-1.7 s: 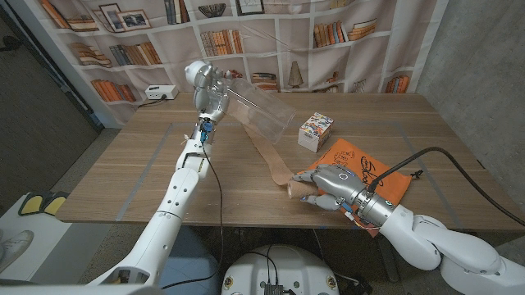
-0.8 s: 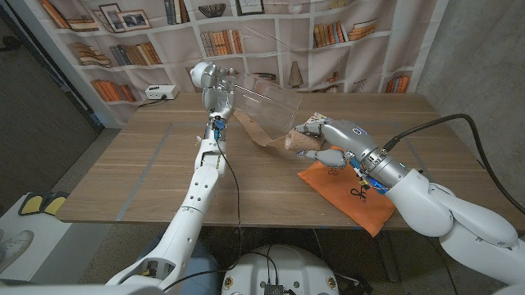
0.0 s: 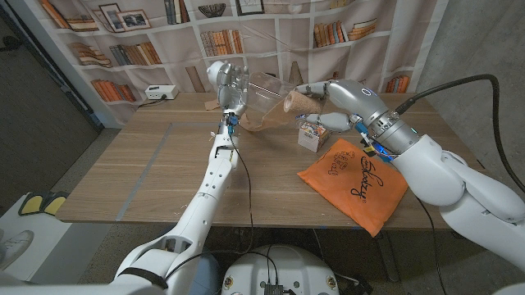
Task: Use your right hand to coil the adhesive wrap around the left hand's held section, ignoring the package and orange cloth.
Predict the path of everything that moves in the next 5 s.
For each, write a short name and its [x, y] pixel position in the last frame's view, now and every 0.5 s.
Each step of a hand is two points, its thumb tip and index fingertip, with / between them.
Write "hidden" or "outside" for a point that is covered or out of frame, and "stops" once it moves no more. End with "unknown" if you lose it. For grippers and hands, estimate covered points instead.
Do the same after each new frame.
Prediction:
tan adhesive bandage wrap: [275, 113] [279, 100] [281, 87] [282, 75] [284, 63] [284, 57] [284, 59] [286, 66] [288, 72] [290, 75] [285, 77]
clear plastic container: [275, 100] [281, 100] [286, 100] [290, 102] [292, 104] [294, 106] [295, 107] [296, 108] [297, 109] [298, 108] [299, 104]
left robot hand: [247, 81]/[247, 70] [254, 82]/[253, 70] [260, 84]/[258, 71] [263, 87]/[262, 73] [265, 88]/[265, 75] [265, 88]/[265, 75] [266, 87]/[266, 74] [266, 86]/[268, 74] [267, 85]/[270, 74] [267, 83]/[269, 72] [265, 79]/[267, 67]
right robot hand: [298, 117]/[295, 88] [298, 96]/[296, 65] [297, 76]/[296, 43] [296, 57]/[295, 24] [297, 35]/[294, 2] [299, 18]/[298, 0] [301, 16]/[302, 0] [310, 25]/[311, 5] [318, 34]/[321, 10] [324, 47]/[326, 24] [327, 59]/[330, 38]

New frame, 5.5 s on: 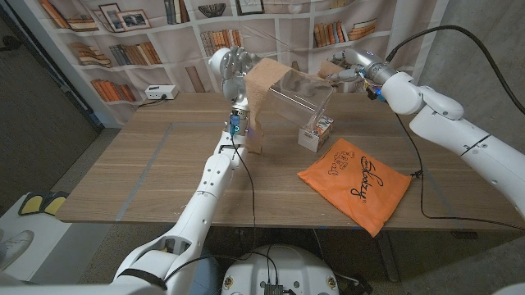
tan adhesive bandage wrap: [274, 84] [270, 84] [268, 86] [267, 89] [265, 91] [263, 92] [263, 94] [263, 96] [263, 96] [266, 94] [270, 91]
clear plastic container: [293, 93] [289, 86] [285, 79] [280, 72] [273, 67] [266, 63] [265, 64] [264, 69] [265, 75] [270, 81] [275, 86]
left robot hand: [258, 70]/[260, 59] [253, 65]/[256, 53] [249, 60]/[251, 48] [244, 57]/[244, 45] [237, 58]/[236, 43] [230, 61]/[230, 43] [230, 65]/[229, 47] [230, 69]/[229, 51] [234, 74]/[230, 56] [240, 78]/[236, 60] [246, 80]/[243, 62]
right robot hand: [326, 78]/[328, 58] [326, 88]/[326, 70] [320, 102]/[319, 82] [311, 117]/[308, 97] [303, 127]/[299, 106] [297, 131]/[293, 110] [296, 130]/[291, 107] [297, 124]/[293, 99] [300, 112]/[295, 87] [302, 98]/[299, 71] [302, 85]/[300, 57]

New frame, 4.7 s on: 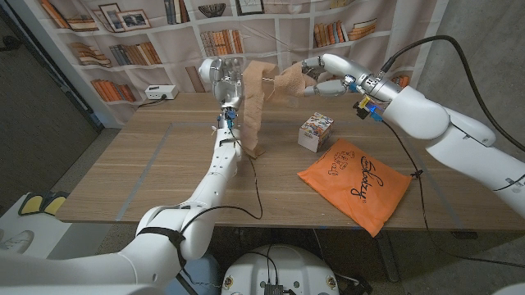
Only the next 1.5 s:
right robot hand: [303, 92]/[300, 65] [302, 81]/[299, 52] [299, 72]/[296, 44] [293, 76]/[290, 49]

